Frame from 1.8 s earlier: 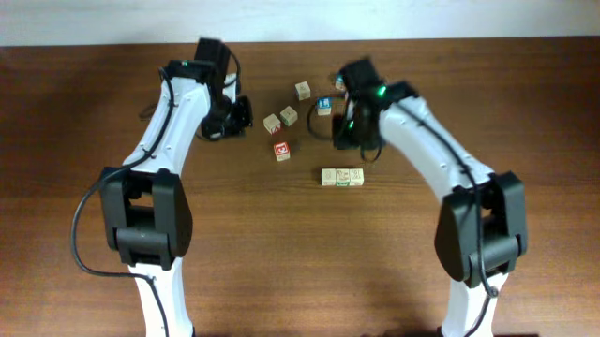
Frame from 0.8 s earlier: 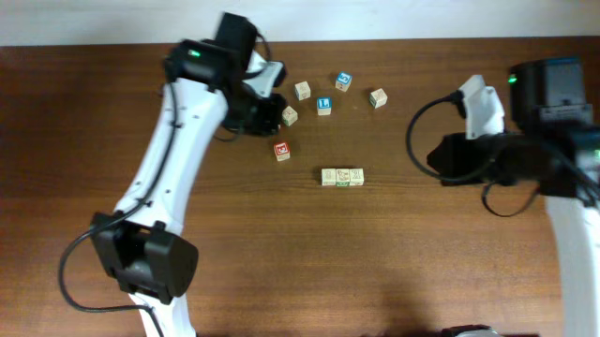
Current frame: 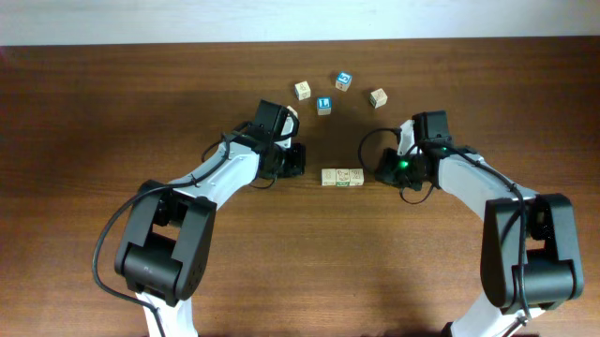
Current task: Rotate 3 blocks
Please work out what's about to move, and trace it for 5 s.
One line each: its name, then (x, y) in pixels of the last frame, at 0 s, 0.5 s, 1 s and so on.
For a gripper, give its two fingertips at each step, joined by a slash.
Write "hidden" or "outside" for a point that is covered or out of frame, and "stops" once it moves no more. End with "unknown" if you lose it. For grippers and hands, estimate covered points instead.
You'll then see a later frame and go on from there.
cream wooden block: (328, 177) (328, 177) (324, 177) (322, 177) (321, 177) (320, 177) (316, 177) (313, 177) (310, 178) (307, 179) (303, 181)
wooden block with green face: (342, 177) (342, 177) (337, 178) (335, 179) (335, 179) (334, 179) (329, 179) (326, 178) (323, 176) (319, 177) (316, 178)
wooden block with blue face: (356, 177) (356, 177) (352, 178) (349, 179) (348, 179) (347, 179) (343, 180) (340, 178) (337, 174) (333, 174) (329, 175)
robot's left gripper: (301, 163)/(301, 163) (307, 167)/(307, 167) (312, 171)/(312, 171) (313, 172)/(313, 172) (313, 173)/(313, 173) (313, 173)/(313, 173) (311, 173)/(311, 173) (308, 173)/(308, 173) (305, 174)/(305, 174) (302, 178)/(302, 178) (300, 182)/(300, 182)
robot's right gripper: (375, 170)/(375, 170) (367, 170)/(367, 170) (358, 173)/(359, 174) (355, 174)/(355, 174) (356, 176)/(356, 176) (354, 178)/(354, 178) (351, 180)/(351, 180) (347, 173)/(348, 173) (344, 173)/(344, 173) (340, 173)/(340, 172) (338, 174)/(338, 174)

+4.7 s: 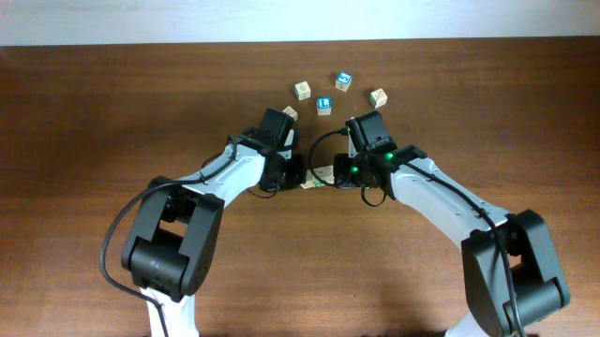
cream wooden block: (306, 180) (302, 181) (298, 183) (295, 183) (293, 183) stops
wooden block with green face: (318, 177) (314, 179) (311, 181) (308, 181) (307, 182) (305, 185) (304, 186) (304, 189) (307, 188) (307, 188) hidden
wooden block with blue face: (331, 174) (327, 176) (324, 178) (321, 179) (320, 180) (319, 184) (318, 184) (318, 188) (321, 188) (321, 188) hidden
robot's left gripper: (302, 179)/(302, 179) (297, 186)/(297, 186) (293, 185)/(293, 185) (290, 184)/(290, 184) (290, 184)/(290, 184) (287, 186)/(287, 186) (275, 188)/(283, 188) (281, 189)/(283, 189) (277, 186)/(284, 186) (255, 182)/(261, 181) (238, 178)/(246, 176)
robot's right gripper: (340, 173)/(340, 173) (336, 175)/(336, 175) (331, 177)/(332, 177) (328, 175)/(328, 175) (330, 182)/(330, 182) (327, 186)/(332, 187) (324, 178)/(333, 178) (324, 185)/(334, 185) (336, 188)/(349, 190) (338, 200)/(351, 202) (310, 211)/(324, 211)

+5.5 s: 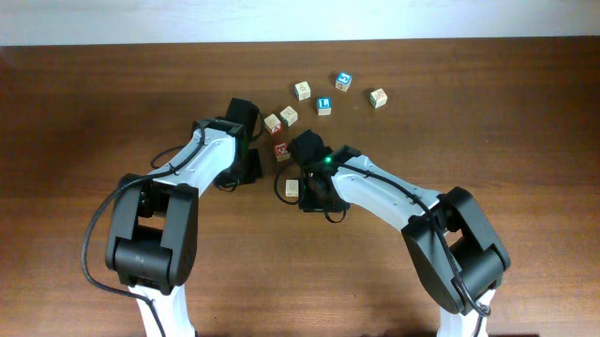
robot's left gripper: (238, 178)/(246, 176) (239, 178)/(247, 176) (243, 179)/(248, 178) (268, 178)/(268, 178) (276, 179)/(276, 179) (284, 182)/(284, 182) (287, 182)/(287, 182) (285, 181)/(285, 181) stops
robot's right gripper: (310, 205)/(324, 204) (308, 201)/(322, 201) (315, 206)/(328, 205) (340, 175)/(340, 175) (330, 182)/(331, 182) (330, 184)/(330, 184) (329, 184)/(329, 184) (328, 189)/(328, 189) (327, 190)/(327, 190) (322, 193)/(322, 193) (322, 194)/(322, 194)

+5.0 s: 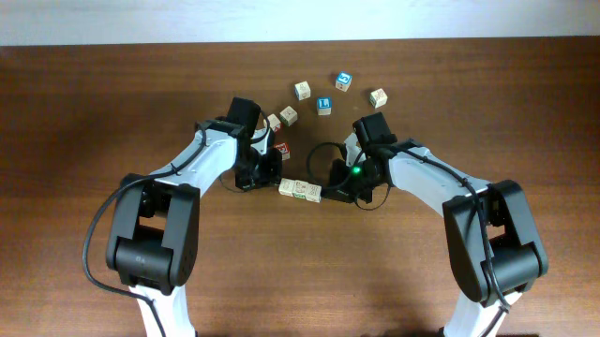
wooden block with green face: (300, 190) (297, 187) (292, 185) (287, 183) (289, 187) stops
wooden block with blue face: (314, 193) (311, 188) (303, 184) (295, 180) (287, 182) stops
robot's left gripper: (281, 180)/(281, 180) (278, 179)/(278, 179) (274, 180)/(274, 180) (272, 181)/(272, 181) (283, 183)/(283, 183) (246, 170)/(246, 170) (228, 129)/(228, 129) (148, 103)/(206, 96) stops
robot's right gripper: (321, 194)/(322, 194) (317, 189)/(317, 189) (311, 181)/(311, 181) (299, 178)/(300, 179) (290, 182)/(290, 182) (290, 181)/(293, 181) (295, 154)/(322, 152) (414, 210)/(469, 192) (446, 159)/(509, 159) (439, 203)/(495, 197) (416, 214)/(464, 208)

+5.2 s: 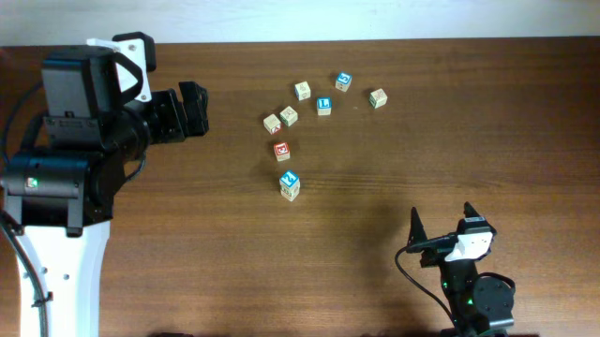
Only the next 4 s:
robot's left gripper: (147, 103)/(205, 96) (147, 103)/(205, 96) (140, 115)/(198, 107) (143, 168)/(201, 179) (144, 206)/(197, 212) (161, 206)/(212, 217) stops

